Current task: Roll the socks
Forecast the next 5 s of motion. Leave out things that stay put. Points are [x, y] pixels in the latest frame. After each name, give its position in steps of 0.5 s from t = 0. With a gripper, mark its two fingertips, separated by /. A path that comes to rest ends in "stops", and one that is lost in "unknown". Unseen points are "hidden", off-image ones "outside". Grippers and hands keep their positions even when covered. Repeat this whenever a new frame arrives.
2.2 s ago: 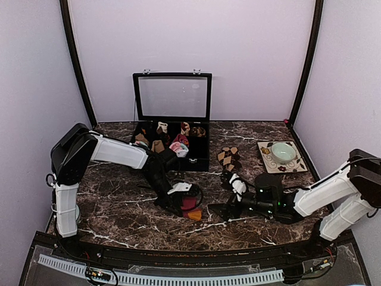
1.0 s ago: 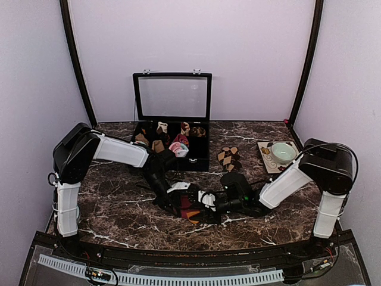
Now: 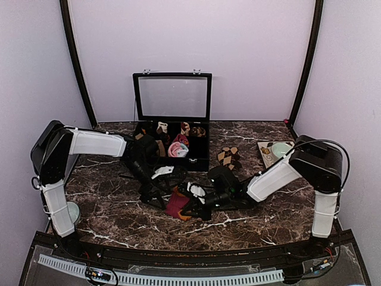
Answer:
left gripper: [162, 210]/[169, 203] [162, 215]/[168, 206] [172, 215]/[177, 206] [174, 211]/[178, 205] [176, 207]/[180, 203] [178, 206]/[180, 203] [176, 209]/[179, 207] [174, 213]/[177, 211] stops
right gripper: [181, 210]/[183, 214] [184, 203]/[188, 208] [186, 200]/[190, 205] [186, 200]/[190, 205] [188, 199]/[191, 205] [192, 200]/[195, 204] [190, 205]/[194, 208] [189, 209]/[195, 215] [214, 196]/[221, 205] [218, 201]/[223, 209] [189, 207]/[195, 213]

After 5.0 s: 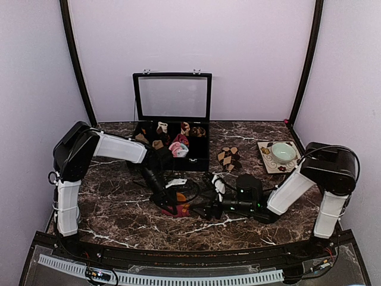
maroon and orange sock: [177, 206] [177, 206] [177, 205] [174, 203] [173, 201] [171, 199] [170, 198] [171, 198] [172, 197] stops
left gripper: [174, 214]/[177, 212] [174, 214]/[177, 212] [173, 214]/[176, 212] [164, 216]/[169, 211] [156, 209]/[163, 204] [153, 195]/[161, 192] [140, 185]/[151, 180] [140, 191]/[151, 184] [154, 210]/[163, 201] [165, 216]/[172, 207] [169, 211]/[174, 203]
right gripper: [189, 207]/[195, 213] [182, 208]/[187, 214] [178, 207]/[182, 211] [175, 205]/[179, 210] [176, 206]/[180, 210] [172, 204]/[176, 208] [172, 202]/[175, 206] [173, 201]/[176, 205] [174, 200]/[177, 203] [176, 199]/[179, 203] [179, 198]/[182, 203]

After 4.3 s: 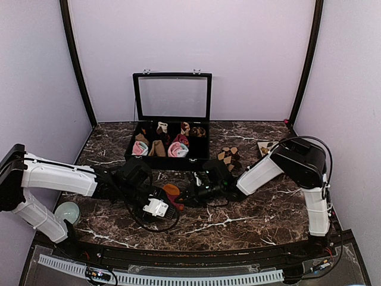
maroon and orange sock: [173, 197] [174, 197] [175, 197] [175, 196] [173, 197] [169, 201] [167, 203] [168, 203] [168, 204] [167, 203] [165, 203]
left gripper: [164, 218]/[171, 209] [167, 212]/[174, 204] [171, 207]/[176, 200] [172, 202]/[176, 197] [171, 202]/[174, 199] [169, 205]/[172, 202] [168, 207]/[171, 204] [168, 208]/[171, 205] [167, 209]/[170, 206] [157, 207]/[163, 203] [155, 209]/[162, 203]
right gripper: [175, 200]/[178, 203] [178, 198]/[181, 203] [180, 197]/[184, 203] [186, 198]/[190, 204] [185, 201]/[189, 206] [177, 202]/[181, 206] [172, 202]/[176, 206] [176, 205]/[178, 210] [177, 205]/[178, 210] [175, 204]/[177, 208] [174, 203]/[177, 207]

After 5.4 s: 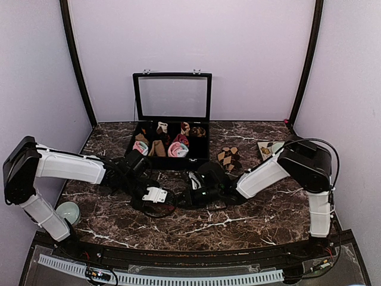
maroon and orange sock: [164, 203] [167, 202] [179, 179] [179, 177] [179, 177] [176, 176] [174, 172] [173, 166] hidden [177, 155] [176, 159]
left gripper: [157, 212]/[164, 204] [164, 207]/[169, 202] [172, 183]/[175, 180] [175, 181]/[178, 178] [175, 181]/[178, 178] [171, 180]/[174, 177] [166, 177]/[171, 174] [162, 175]/[168, 170] [166, 177]/[171, 171] [167, 161]/[171, 158] [170, 171]/[174, 169]
right gripper: [174, 201]/[177, 206] [177, 200]/[180, 205] [184, 188]/[186, 194] [196, 172]/[199, 178] [185, 172]/[188, 178] [178, 172]/[181, 177] [177, 170]/[180, 174] [177, 166]/[181, 172] [177, 163]/[181, 169] [178, 157]/[180, 165] [177, 158]/[178, 164]

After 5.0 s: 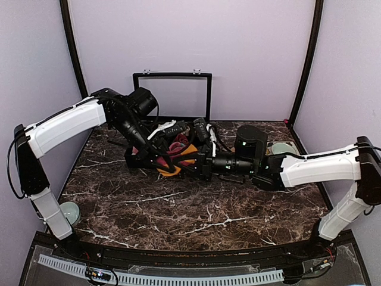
maroon and orange sock: [176, 160] [187, 143] [199, 142] stops
left gripper: [170, 172]/[174, 169] [163, 160]/[169, 157] [135, 151]/[141, 149] [135, 154]/[141, 151] [135, 154]/[141, 151] [135, 154]/[141, 151] [135, 154]/[141, 151] [135, 154]/[141, 151] [134, 153]/[140, 150] [134, 152]/[140, 149] [132, 150]/[138, 147]
right gripper: [176, 159]/[178, 165] [188, 140]/[190, 145] [201, 139]/[204, 143] [201, 140]/[205, 144] [200, 137]/[204, 141] [199, 138]/[203, 143] [196, 144]/[201, 149] [194, 139]/[201, 144] [196, 134]/[202, 139] [199, 138]/[204, 142] [213, 129]/[215, 135]

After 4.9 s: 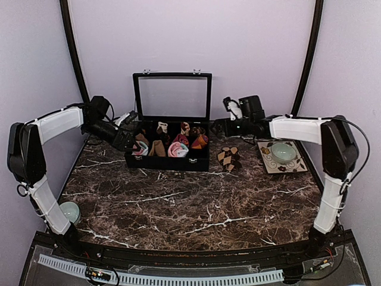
brown argyle sock: [229, 159] [229, 159] [226, 156] [222, 146] [201, 162] [187, 193] [184, 217] [188, 220] [191, 222] [191, 220] [186, 214]
left gripper: [134, 151]/[140, 148] [119, 145]/[127, 141] [117, 146]/[124, 141] [119, 152]/[127, 148] [129, 163]/[136, 159] [129, 174]/[137, 171] [141, 188]/[150, 185] [167, 199]/[175, 196] [184, 204]/[190, 201] [185, 197]/[190, 194] [177, 197]/[180, 192]
right gripper: [211, 126]/[213, 131] [224, 147]/[226, 152] [229, 153]/[231, 156] [227, 137]/[228, 140] [210, 148]/[212, 152] [193, 185]/[195, 189] [199, 208]/[202, 214] [213, 210]/[217, 215] [221, 208]/[225, 213] [218, 208]/[223, 213] [206, 213]/[210, 216]

